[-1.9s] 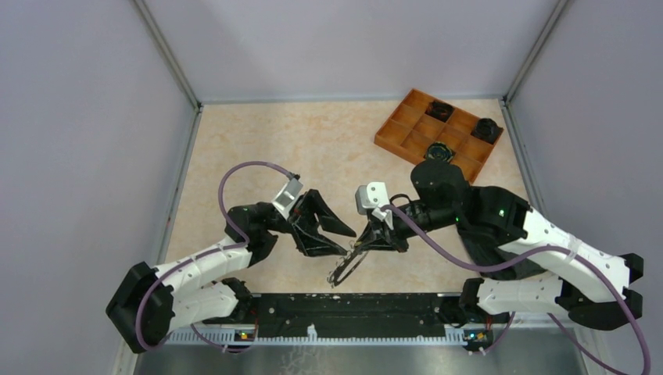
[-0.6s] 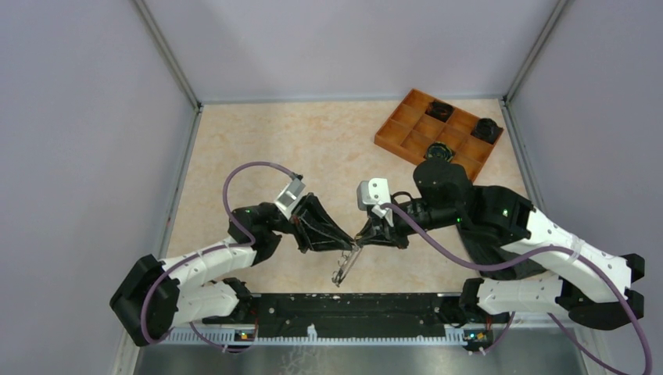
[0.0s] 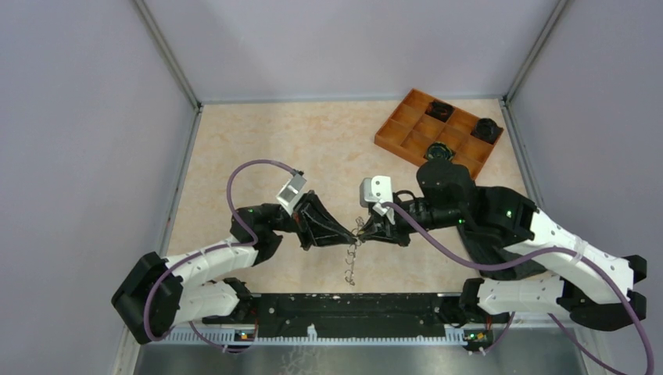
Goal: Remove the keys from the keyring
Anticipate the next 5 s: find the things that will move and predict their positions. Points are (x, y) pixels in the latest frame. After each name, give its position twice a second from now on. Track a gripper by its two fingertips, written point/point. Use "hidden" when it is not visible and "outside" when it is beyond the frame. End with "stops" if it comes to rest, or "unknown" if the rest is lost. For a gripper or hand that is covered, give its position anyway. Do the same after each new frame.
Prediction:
flat metal keyring holder with small rings: (353, 253) (353, 247) (352, 235) (351, 227) (351, 225) (350, 226) (350, 228) (349, 225) (347, 222) (363, 206) (359, 198)
key with yellow tag: (363, 235) (364, 226) (365, 214) hidden hidden hidden hidden hidden hidden hidden (371, 197)
robot's left gripper: (355, 239)/(355, 239) (357, 228)/(357, 228) (354, 214)/(354, 214) (354, 205)/(354, 205) (351, 204)/(351, 204) (353, 206)/(353, 206) (357, 217)/(357, 217) (357, 214)/(359, 221) (345, 195)/(349, 203) (344, 194)/(348, 201) (358, 214)/(361, 220)
robot's right gripper: (358, 235)/(358, 234) (362, 227)/(362, 226) (364, 219)/(364, 219) (360, 218)/(360, 217) (360, 214)/(360, 213) (363, 214)/(363, 213) (364, 217)/(364, 217) (363, 218)/(363, 217) (359, 213)/(359, 213) (362, 193)/(362, 193) (364, 190)/(364, 190)

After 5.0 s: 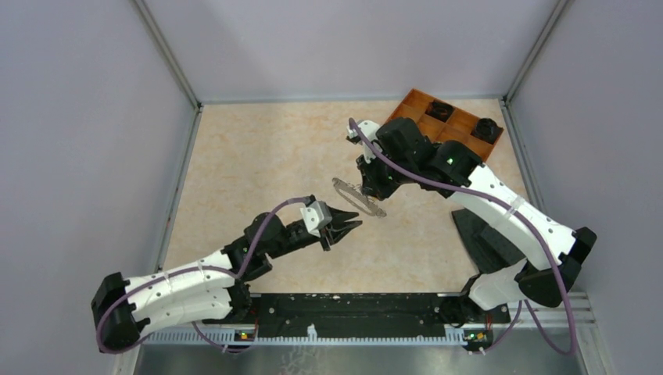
flat metal keyring holder with small rings: (358, 198) (357, 199) (354, 200) (351, 201) (357, 202) (358, 202) (360, 202) (355, 206) (364, 198) (370, 198) (373, 200)
robot's left gripper: (358, 214)/(361, 220) (356, 201)/(358, 204) (358, 199)/(361, 203) (357, 197)/(360, 200) (356, 195)/(360, 198) (358, 195)/(360, 198) (360, 196)/(360, 196) (360, 200)/(360, 200) (358, 199)/(360, 201) (363, 194)/(367, 198) (366, 195)/(369, 199)

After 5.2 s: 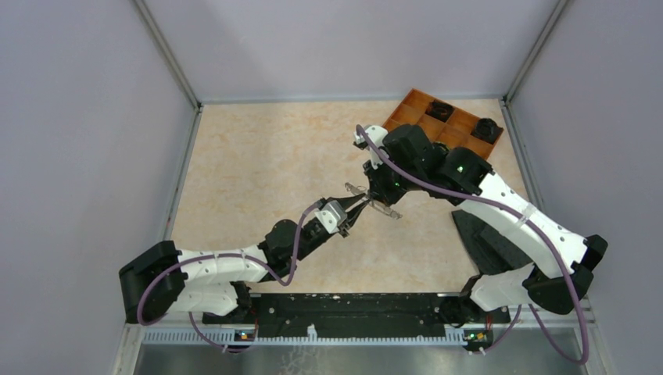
flat metal keyring holder with small rings: (373, 201) (373, 202) (369, 201) (360, 205) (360, 199) (346, 208) (352, 200) stops
key with yellow tag: (378, 201) (378, 202) (380, 200) (382, 201) (385, 193) (390, 206) (389, 208) stops
robot's left gripper: (366, 195)/(370, 199) (369, 197)/(369, 197) (370, 199)/(370, 199) (372, 203)/(372, 203) (352, 190)/(352, 190) (338, 197)/(338, 197) (327, 204)/(338, 205) (312, 201)/(335, 204) (314, 200)/(337, 205) (313, 193)/(336, 200) (302, 190)/(327, 197)
robot's right gripper: (370, 195)/(371, 195) (371, 196)/(371, 195) (378, 194)/(378, 194) (381, 194)/(381, 193) (383, 184)/(384, 184) (391, 199)/(392, 199) (389, 200)/(389, 200) (393, 200)/(393, 200) (398, 204)/(403, 203) (395, 194)/(424, 190) (410, 178)/(441, 173)

